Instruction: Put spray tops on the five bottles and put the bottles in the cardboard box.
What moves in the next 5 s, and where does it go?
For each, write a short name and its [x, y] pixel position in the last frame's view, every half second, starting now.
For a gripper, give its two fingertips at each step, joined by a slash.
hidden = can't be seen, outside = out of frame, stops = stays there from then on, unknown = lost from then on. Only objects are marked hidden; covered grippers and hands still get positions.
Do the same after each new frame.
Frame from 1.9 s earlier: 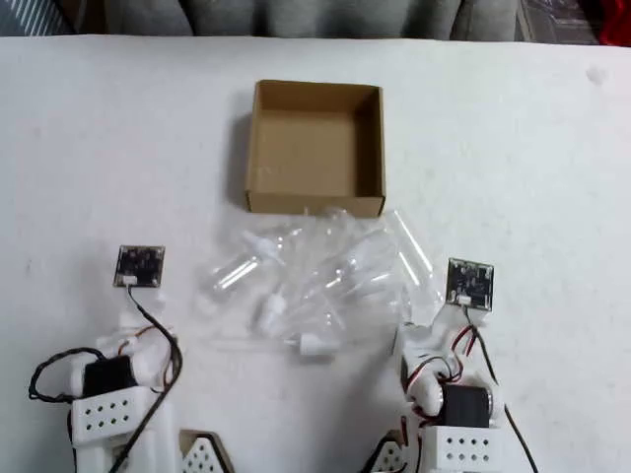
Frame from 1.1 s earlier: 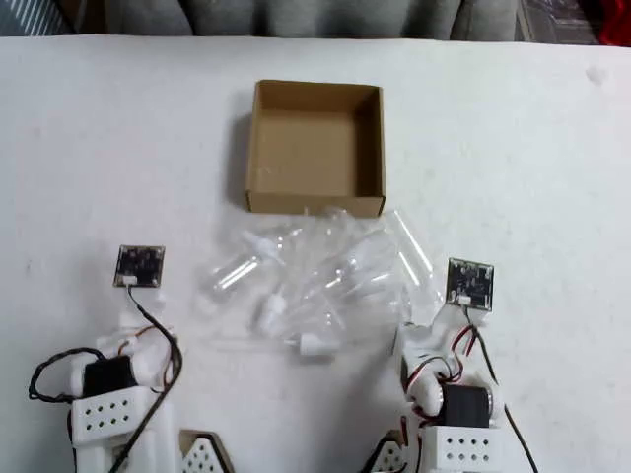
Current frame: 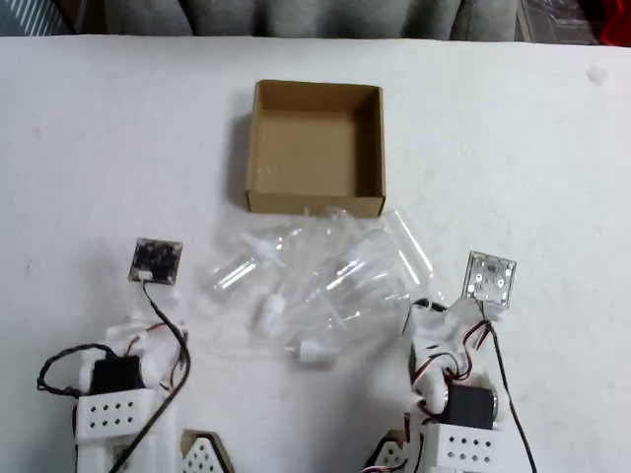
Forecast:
clear plastic bottle: [246, 265] [246, 265] [246, 265] [246, 265] [246, 265] [204, 277] [167, 279] [166, 285] [174, 288] [170, 287] [163, 285]
white spray top with tube: [271, 252] [271, 252] [271, 252] [271, 252] [271, 252] [241, 251] [217, 249] [208, 248] stops
left gripper: [158, 323]/[170, 325] [187, 271]/[206, 275] [217, 243]/[258, 261] [234, 257]/[268, 289] [236, 255]/[264, 279] [194, 266]/[224, 290] [153, 276]/[188, 293] [133, 275]/[190, 292] [140, 260]/[207, 277] [146, 253]/[205, 266] [146, 253]/[195, 265]

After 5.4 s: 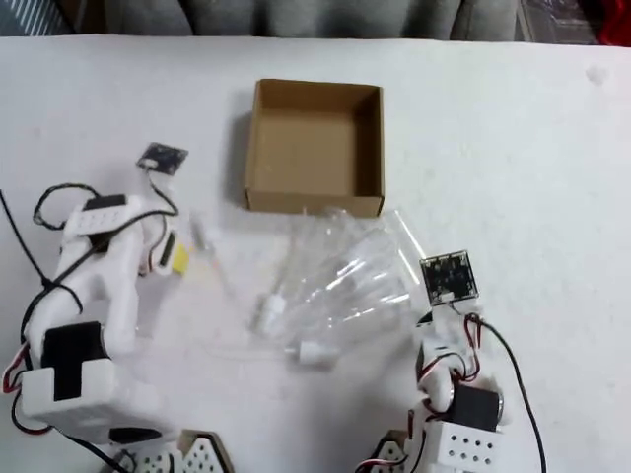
clear plastic bottle: [158, 284] [149, 280] [140, 276] [136, 274] [136, 274] [135, 272] [134, 270] [146, 264] [189, 227] [198, 199] [205, 204]
white spray top with tube: [208, 248] [211, 249] [213, 250] [212, 249] [208, 247] [228, 224] [255, 195] hidden hidden hidden [351, 108]
clear plastic bottle: [412, 261] [412, 261] [412, 261] [412, 261] [412, 261] [415, 258] [419, 253] stops
left gripper: [146, 252]/[186, 264] [135, 250]/[176, 257] [125, 247]/[167, 250] [120, 246]/[162, 247] [120, 246]/[162, 246] [120, 245]/[162, 244] [120, 243]/[162, 242] [133, 236]/[175, 236] [177, 197]/[220, 199] [183, 165]/[233, 168] [188, 163]/[242, 168]
right gripper: [428, 320]/[441, 317] [356, 292]/[373, 280] [283, 264]/[305, 242] [237, 249]/[259, 227] [207, 244]/[226, 227] [216, 217]/[234, 204] [259, 177]/[278, 166] [355, 147]/[376, 139] [457, 181]/[480, 177] [435, 169]/[460, 167] [337, 71]/[368, 73]

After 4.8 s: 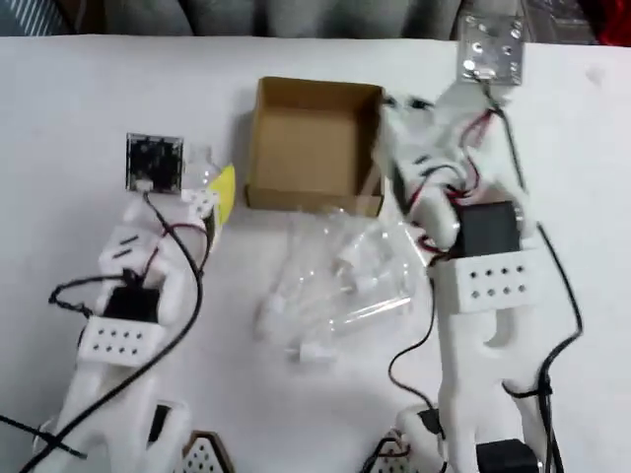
clear plastic bottle: [197, 200] [217, 210] [225, 215] [224, 217] [224, 218] [224, 219] [224, 219] [226, 222] stops
white spray top with tube: [399, 138] [278, 64] [231, 40] [234, 50] [236, 59] [237, 87] [232, 128] [232, 162] [235, 171] [235, 175] [231, 176]
left gripper: [177, 162]/[232, 164] [204, 164]/[256, 173] [214, 167]/[266, 179] [214, 169]/[265, 182] [214, 172]/[264, 185] [214, 172]/[263, 187] [215, 173]/[265, 187] [217, 176]/[266, 188] stops
right gripper: [387, 100]/[416, 102] [262, 28]/[295, 29] [213, 7]/[247, 3] [216, 18]/[249, 8] [218, 29]/[250, 14] [222, 60]/[250, 47] [218, 106]/[242, 94] [231, 137]/[252, 126] [289, 119]/[307, 113] [290, 127]/[306, 124] [253, 154]/[268, 149]

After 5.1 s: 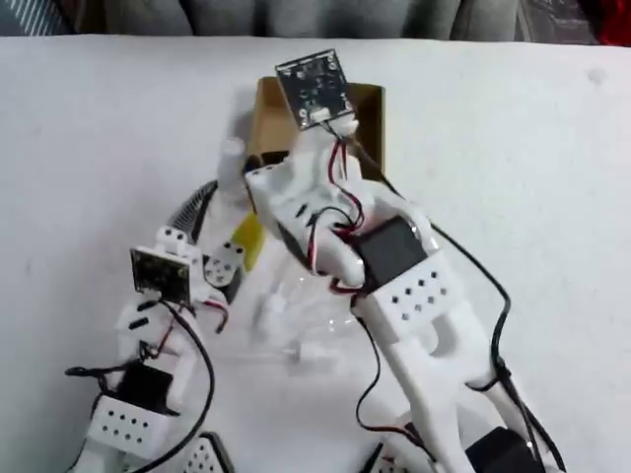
brown cardboard box: [315, 146] [315, 146] [315, 146] [314, 151] [303, 185] [305, 194] [313, 192] [319, 176] [317, 171] [312, 185] [312, 197]
white spray top with tube: [275, 304] [275, 304] [275, 304] [273, 309] [261, 342] [258, 346] [258, 346] [258, 346] [256, 345] [245, 350] [234, 356]
white spray top with tube: [307, 351] [307, 351] [307, 352] [307, 356] [308, 378] [310, 385] [310, 387] [310, 387] [310, 387] [311, 395] [314, 420]
clear plastic bottle: [422, 252] [422, 252] [423, 254] [427, 257] [434, 262] [437, 267] [437, 267] [437, 267] [437, 267] hidden hidden
clear plastic bottle: [364, 310] [364, 310] [365, 311] [366, 314] [371, 331] [374, 342] [376, 345] [377, 346] [377, 347] [378, 354] [384, 374]
clear plastic bottle: [317, 256] [317, 256] [317, 257] [314, 263] [303, 298] [305, 311] [305, 310] [305, 309] [303, 309] [297, 315] [289, 325]
clear plastic bottle: [355, 266] [355, 266] [355, 268] [355, 273] [353, 291] [353, 301] [353, 302] [353, 303] [352, 304] [349, 313] [349, 326]
right gripper: [248, 158]/[263, 153] [373, 164]/[390, 160] [372, 181]/[397, 177] [368, 187]/[390, 182] [366, 189]/[378, 183] [370, 201]/[382, 197] [377, 209]/[388, 207] [380, 207]/[391, 208] [376, 211]/[387, 213] [370, 226]/[380, 228] [370, 238]/[381, 239]

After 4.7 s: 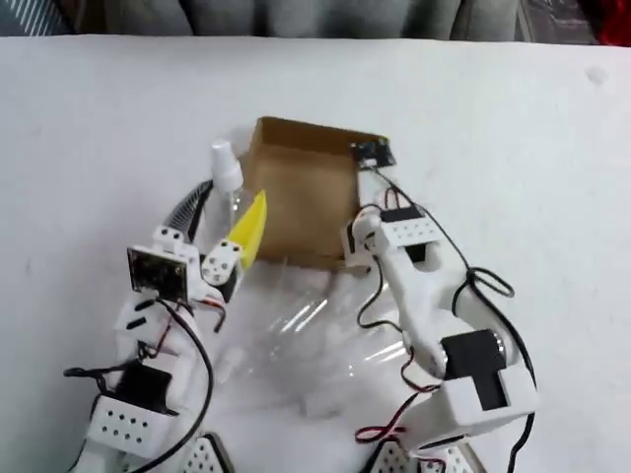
clear plastic bottle: [225, 222] [223, 217] [224, 179] [241, 139] [261, 123] [276, 115] [285, 140] [283, 148] [281, 149] [280, 145] [279, 139]
white spray top with tube: [227, 174] [224, 170] [224, 129] [243, 90] [263, 80] [277, 77] [286, 103] [282, 111] [281, 111] [280, 108] [278, 104]
white spray top with tube: [312, 402] [316, 435] [317, 448] stops
clear plastic bottle: [380, 359] [387, 388] [390, 399] stops
clear plastic bottle: [293, 320] [286, 329] stops
clear plastic bottle: [347, 319] [350, 332] [351, 337] stops
left gripper: [213, 179]/[264, 189] [208, 172]/[263, 181] [210, 134]/[262, 142] [230, 98]/[276, 105] [250, 84]/[294, 91] [264, 76]/[307, 83] [276, 102]/[316, 109] [273, 111]/[312, 118] [272, 112]/[309, 118] [271, 109]/[308, 115] [269, 104]/[307, 110]

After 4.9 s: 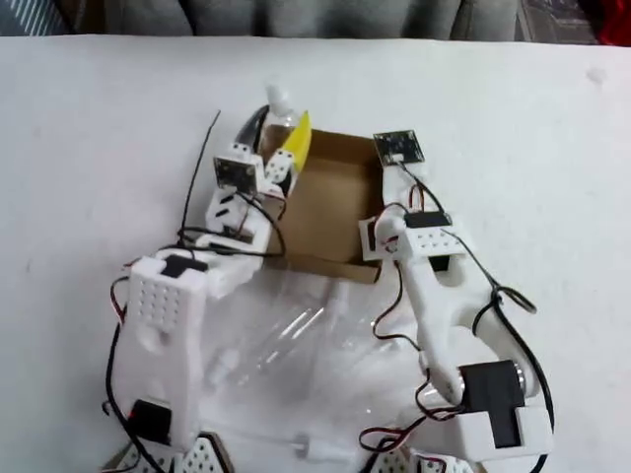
clear plastic bottle: [279, 140] [281, 137] [282, 141] [282, 145] [282, 147] [282, 149] stops
white spray top with tube: [278, 104] [280, 102] [279, 106] [275, 111] [273, 114] [273, 116] [273, 118] [275, 117] [275, 120] [282, 119] [282, 119]
left gripper: [269, 104]/[307, 110] [271, 102]/[308, 108] [269, 106]/[313, 115] [265, 112]/[317, 121] [261, 116]/[315, 123] [258, 119]/[311, 125] [254, 123]/[308, 128] [254, 121]/[307, 127] [254, 121]/[307, 127] [252, 110]/[305, 113] [247, 112]/[301, 115]

